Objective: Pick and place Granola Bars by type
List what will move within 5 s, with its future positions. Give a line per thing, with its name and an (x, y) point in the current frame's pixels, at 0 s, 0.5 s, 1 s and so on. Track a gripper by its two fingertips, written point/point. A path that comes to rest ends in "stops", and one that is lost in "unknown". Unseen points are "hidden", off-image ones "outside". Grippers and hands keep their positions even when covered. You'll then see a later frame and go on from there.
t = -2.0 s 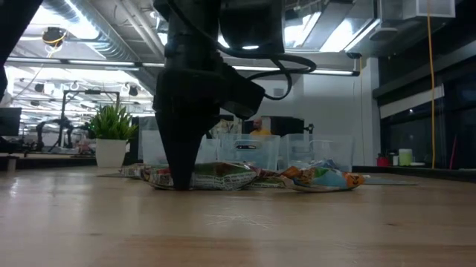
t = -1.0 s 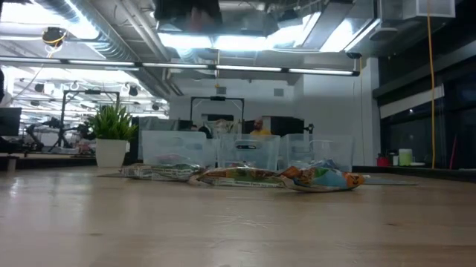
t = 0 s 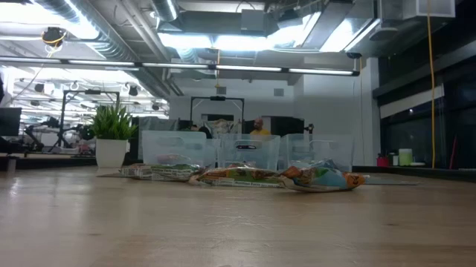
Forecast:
green and red wrapped granola bar: hidden hidden (181, 32) (192, 83) (191, 120) (184, 145) (179, 156) stops
robot's left gripper: outside (177, 7)/(178, 6) (173, 39)/(174, 38) (185, 90)/(186, 90) (185, 119)/(186, 119) (178, 115)/(183, 114) (184, 37)/(187, 29) outside (156, 23)/(151, 11) (172, 24)/(167, 12) (215, 59)/(217, 52)

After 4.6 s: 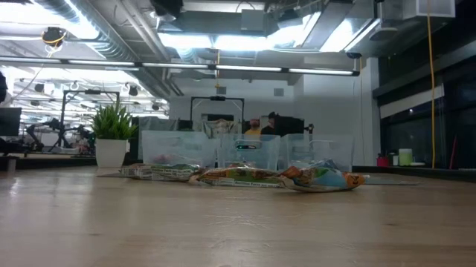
foil wrapped granola bar: (239, 170) (239, 170) (239, 170) (239, 170) (239, 170) (239, 168) (240, 137) (248, 33) hidden hidden (187, 46)
robot's left gripper: (180, 23)/(176, 10) (219, 74)/(223, 68) (226, 117)/(233, 113) (232, 145)/(248, 140) (232, 177)/(251, 176) (235, 178)/(249, 178) (240, 157)/(246, 156) (263, 10)/(267, 5) outside outside (191, 52)/(194, 50)

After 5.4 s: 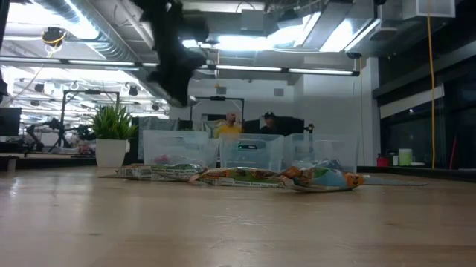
foil wrapped granola bar: (184, 101) (181, 131) (178, 161) stops
green and white wrapped granola bar: (161, 173) (161, 173) (161, 173) (161, 173) (161, 173) (161, 173) (161, 170) (158, 157) (155, 144) (186, 48) hidden
robot's left gripper: (180, 105)/(183, 104) (181, 117)/(187, 115) (196, 76)/(204, 67) (172, 46)/(171, 32) (167, 74)/(162, 66) (172, 130)/(168, 127) (154, 166)/(148, 166) (152, 184)/(148, 185) (143, 168)/(142, 167) (205, 27)/(206, 24) outside

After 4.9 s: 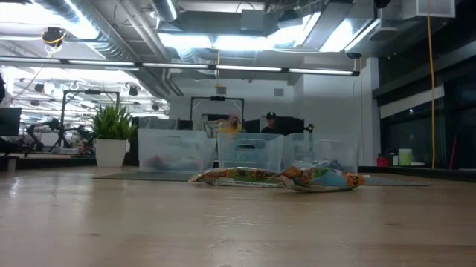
green and white wrapped granola bar: hidden hidden hidden hidden (251, 126) (246, 157) stops
robot's left gripper: outside outside (242, 22)/(244, 20) (247, 97)/(249, 96) (246, 118)/(249, 117) (241, 78)/(248, 72) outside outside (246, 41)/(247, 29) (233, 109)/(232, 104) (221, 167)/(221, 168)

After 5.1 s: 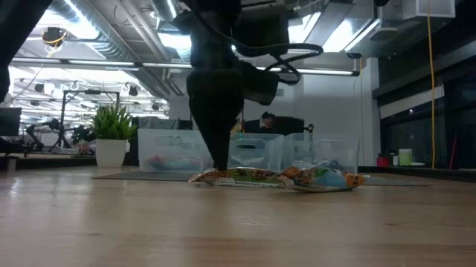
orange and green wrapped granola bar: (240, 177) (240, 177) (238, 90) (237, 4) hidden (223, 42) (231, 81) (239, 119) (243, 139) (245, 154) (246, 160)
robot's left gripper: (219, 172)/(219, 173) (220, 187)/(220, 189) (216, 166)/(217, 167) (227, 18)/(229, 15) outside (229, 48)/(232, 46) (237, 102)/(240, 101) (237, 122)/(241, 120) (235, 116)/(245, 113) (231, 28)/(238, 16) outside

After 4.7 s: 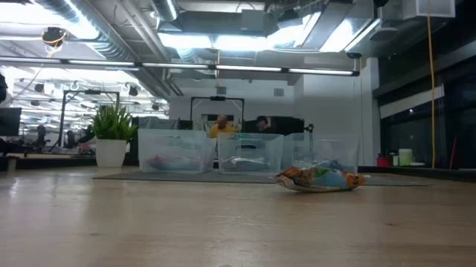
robot's left gripper: outside outside (137, 35)/(135, 19) (132, 82)/(128, 72) (128, 99)/(125, 95) (128, 99)/(125, 95) (121, 92)/(113, 90) (122, 82)/(114, 79) (127, 53)/(122, 49) stops
robot's right gripper: outside outside outside/(334, 1) outside outside outside outside outside/(332, 0) (336, 38)/(328, 47) (347, 131)/(323, 135) (341, 202)/(312, 193)

